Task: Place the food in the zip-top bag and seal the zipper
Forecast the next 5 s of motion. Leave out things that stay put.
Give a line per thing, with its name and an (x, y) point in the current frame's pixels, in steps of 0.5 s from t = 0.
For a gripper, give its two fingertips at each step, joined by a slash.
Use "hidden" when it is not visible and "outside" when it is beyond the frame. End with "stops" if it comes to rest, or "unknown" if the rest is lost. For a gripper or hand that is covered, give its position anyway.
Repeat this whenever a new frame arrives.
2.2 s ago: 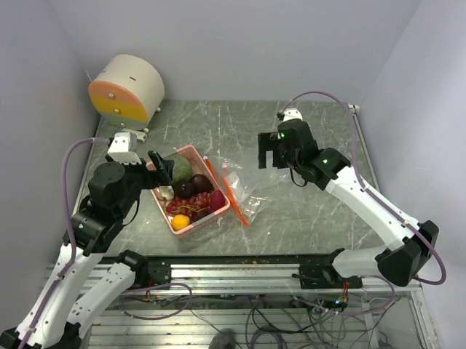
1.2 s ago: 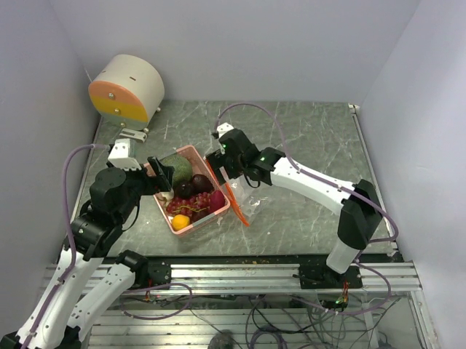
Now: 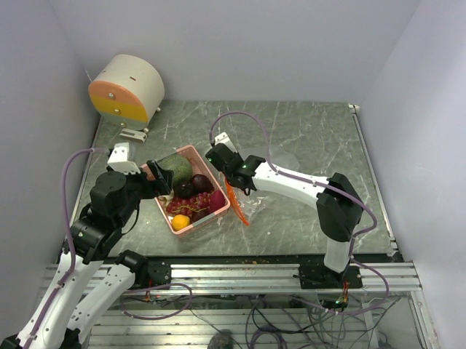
clear zip-top bag with orange zipper: (240, 173) (234, 163) (228, 157) (223, 160) (221, 163) (218, 162) (215, 158) (205, 160) (204, 163) (203, 166) (199, 167)
robot's left gripper: (147, 173)/(171, 171) (162, 173)/(181, 170) (186, 158)/(200, 155) (194, 161)/(207, 157) (199, 161)/(208, 157) (208, 163)/(209, 163) (195, 155)/(195, 155) (191, 163)/(191, 163) (198, 159)/(198, 159) (184, 157)/(184, 157) (180, 161)/(180, 161)
robot's right gripper: (237, 172)/(240, 170) (237, 149)/(238, 149) (220, 155)/(220, 154) (216, 157)/(217, 156) (217, 159)/(218, 158) (217, 159)/(218, 158) (250, 143)/(251, 143) (223, 150)/(244, 142) (209, 151)/(229, 140) (236, 132)/(254, 130) (207, 170)/(222, 158)

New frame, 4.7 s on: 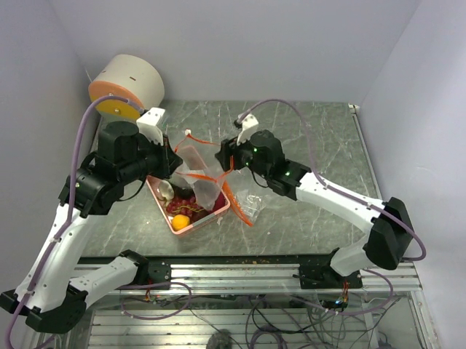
clear zip-top bag with orange zipper: (202, 169) (196, 166) (189, 162) (144, 154) (116, 152) (115, 157) (114, 160) stops
pink plastic basket: (186, 190) (186, 190) (186, 190) (186, 190) (186, 190) (186, 190) (185, 189) (184, 186) (186, 182) stops
red grape bunch: (189, 206) (189, 206) (189, 206) (189, 206) (189, 206) (189, 206) (188, 205) (186, 201) (186, 197) stops
red grape bunch: (185, 203) (185, 203) (185, 203) (185, 203) (185, 203) (185, 203) (184, 202) (182, 198) (183, 194) stops
green netted melon: (175, 169) (175, 169) (175, 169) (175, 169) (175, 169) (175, 169) (175, 168) (178, 165) (186, 159) (192, 156) (192, 156)
white garlic bulb: (165, 191) (165, 191) (165, 191) (165, 191) (165, 191) (165, 192) (163, 191) (163, 185) (168, 175) (172, 169) (172, 169)
small orange fruit: (181, 222) (181, 222) (181, 222) (181, 222) (181, 222) (181, 222) (179, 220) (175, 215) (174, 210) (173, 206) (173, 206)
dark mangosteen: (184, 190) (184, 190) (184, 190) (184, 190) (184, 190) (184, 190) (183, 189) (181, 185) (180, 178) (178, 174) (178, 174)
small dark red plum: (199, 215) (199, 215) (199, 215) (199, 215) (199, 215) (199, 215) (197, 214) (194, 210) (192, 207) stops
robot's left gripper: (181, 160)/(181, 160) (177, 159)/(177, 159) (166, 153)/(166, 153) (115, 141)/(115, 141) (92, 147)/(92, 147) (92, 152)/(92, 152) (93, 154)/(93, 154) (93, 156)/(93, 156) stops
robot's right gripper: (215, 155)/(231, 147) (213, 161)/(231, 146) (214, 153)/(232, 138) (203, 153)/(224, 142) (180, 171)/(200, 160) (176, 172)/(197, 163) (167, 174)/(189, 163) (178, 168)/(199, 160) (208, 169)/(231, 161) (175, 184)/(192, 167) (176, 204)/(188, 187)

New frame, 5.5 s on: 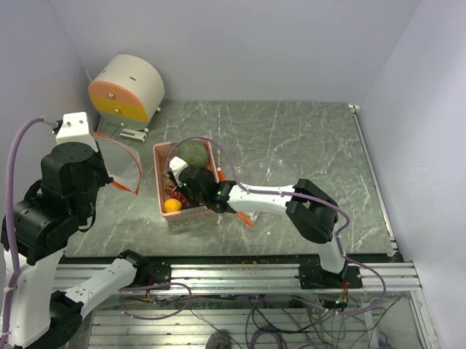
clear zip-top bag with orange zipper: (116, 164) (128, 164) (161, 164) (179, 172) (182, 172) (189, 173) (189, 173) (176, 175) (142, 170) (120, 173) (118, 175)
red grape bunch: (185, 193) (190, 179) (200, 162) (198, 165) (188, 169) (188, 161) (183, 172) (168, 194) (139, 190) (120, 196) (119, 198)
robot's left gripper: (97, 158)/(97, 158) (104, 158)/(104, 158) (146, 158)/(146, 158) (168, 163)/(168, 163) (171, 165)/(171, 165) (182, 170)/(182, 170) (181, 164)/(181, 164) (165, 168)/(165, 168) (123, 157)/(123, 157) (100, 162)/(100, 162) (97, 165)/(97, 165)
robot's right gripper: (185, 191)/(186, 191) (193, 168)/(194, 167) (203, 156)/(203, 155) (205, 162)/(205, 161) (191, 166)/(191, 165) (187, 153)/(188, 152) (190, 158)/(198, 153) (191, 163)/(212, 149) (189, 158)/(208, 141) (172, 179)/(189, 165) (177, 196)/(192, 183)

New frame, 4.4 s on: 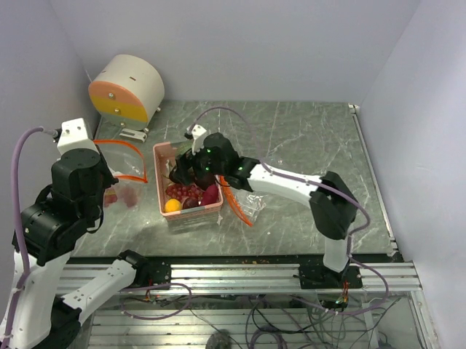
clear zip-top bag with orange zipper: (120, 173) (118, 175) (117, 177) (123, 176) (154, 171) (178, 171) (181, 171) (182, 172) (182, 173) (179, 175) (179, 175)
red grape bunch: (120, 196) (119, 198) (119, 199) (125, 198) (153, 192) (175, 191) (177, 192) (178, 192) (179, 193) stops
red grape bunch: (183, 191) (184, 191) (184, 191) (180, 175) (196, 145) (204, 136) (190, 154) (185, 164) (184, 172) (179, 179) (178, 180)
dark mangosteen: (178, 174) (177, 174) (174, 176) (181, 181) (186, 184) (186, 184) hidden hidden hidden hidden hidden
robot's left gripper: (101, 161)/(101, 161) (97, 165)/(97, 165) (96, 166)/(96, 166) (101, 166)/(101, 166) (139, 150)/(139, 150) (168, 161)/(168, 161) (168, 162)/(168, 162) (167, 163)/(167, 163) (173, 166)/(173, 166) (165, 169)/(165, 169) (164, 168)/(164, 168)
robot's right gripper: (173, 176)/(190, 161) (178, 196)/(193, 183) (184, 190)/(186, 188) (187, 180)/(188, 180) (205, 146)/(206, 145) (215, 132)/(216, 132) (197, 155)/(198, 154) (189, 161)/(189, 161) (182, 163)/(183, 162) (192, 160)/(203, 154) (196, 175)/(204, 171)

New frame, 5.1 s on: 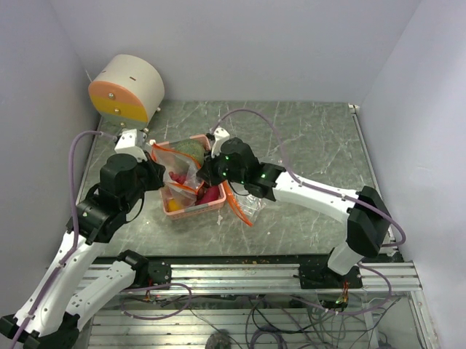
clear zip-top bag with orange zipper: (179, 175) (164, 179) (152, 188) (142, 194) (140, 194) (143, 192) (144, 190) (147, 190) stops
clear zip-top bag with orange zipper: (249, 193) (249, 193) (249, 193) (249, 193) (253, 192) (274, 184) (280, 182) (280, 182) (281, 182) (286, 180) (286, 180)
pink plastic basket: (189, 177) (189, 177) (189, 177) (189, 177) (192, 177) (208, 181) (213, 182) (213, 182) (216, 184) (236, 192) (236, 192)
red grape bunch: (178, 196) (159, 198) (145, 206) (138, 212) (138, 211) (141, 209) (141, 206) (144, 207) (143, 207) (144, 207) (147, 209)
red grape bunch: (178, 180) (164, 190) (151, 199) (143, 205) (143, 204) (146, 202) (146, 198) (148, 199) stops
green netted melon: (190, 155) (190, 155) (190, 155) (190, 155) (190, 155) (198, 163) (200, 165) (200, 166) (206, 168) (226, 176) (224, 175)
white garlic bulb: hidden hidden (169, 174) (169, 174) (172, 176) (189, 187) (194, 190) (194, 190) (198, 193) (216, 202) (216, 202)
small orange fruit: (175, 204) (175, 204) (175, 204) (175, 204) (183, 205) (214, 210) (224, 211) (224, 211) (226, 213) (238, 225) (238, 225)
dark mangosteen: hidden hidden (185, 180) (185, 180) (188, 180) (208, 186) (215, 187) (215, 187) (218, 189) (233, 201) (234, 199)
large dark red fruit: (205, 176) (205, 176) (205, 176) (205, 176) (209, 176) (222, 174) (226, 172) (228, 172) (232, 175) (252, 188) (252, 188)
small dark red plum: (193, 199) (195, 193) (195, 193) (195, 193) (200, 193) (222, 196) (229, 197) (229, 197) (231, 199) (246, 212) (247, 212)
purple sweet potato: (210, 195) (210, 195) (210, 195) (210, 195) (215, 194) (236, 194) (243, 192) (243, 192) (246, 194) (262, 208) (262, 208)
robot's left gripper: (163, 167)/(163, 167) (146, 159)/(146, 159) (123, 165)/(123, 165) (122, 181)/(122, 181) (124, 176)/(124, 176) (126, 175)/(126, 175) (128, 172)/(128, 172) (131, 171)/(131, 171) stops
robot's right gripper: (197, 173)/(198, 173) (185, 146)/(186, 145) (170, 166)/(176, 161) (194, 173)/(207, 167) (197, 185)/(212, 180) (230, 186)/(248, 181) (231, 180)/(252, 174) (189, 159)/(210, 149) (193, 160)/(212, 152) (223, 175)/(244, 166) (213, 185)/(233, 176)

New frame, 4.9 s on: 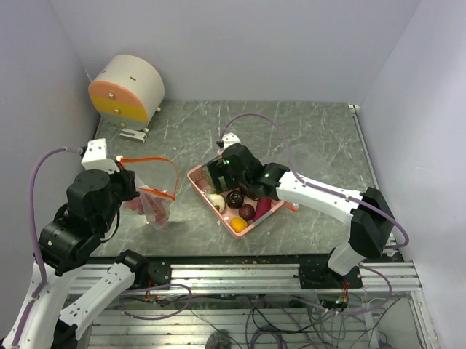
green netted melon: (224, 175) (224, 175) (224, 174) (226, 173) (232, 171) (232, 170) (232, 171) (234, 170) (235, 169) (232, 171) (227, 174)
white garlic bulb: (216, 202) (217, 203) (217, 203) (217, 200) (221, 197) (221, 196) (221, 196) (219, 193) (218, 188) (215, 189) (212, 195)
dark mangosteen: (234, 199) (234, 200) (234, 201) hidden (240, 198) (240, 198) (240, 197) (238, 195) (236, 195) (233, 198) (226, 205)
robot's right gripper: (214, 183)/(235, 173) (210, 191)/(229, 188) (203, 192)/(220, 194) (199, 187)/(215, 191) (216, 176)/(234, 178) (214, 163)/(240, 155) (216, 174)/(237, 159) (235, 160)/(251, 157) (237, 159)/(254, 158) (229, 161)/(241, 163) (227, 167)/(246, 166)

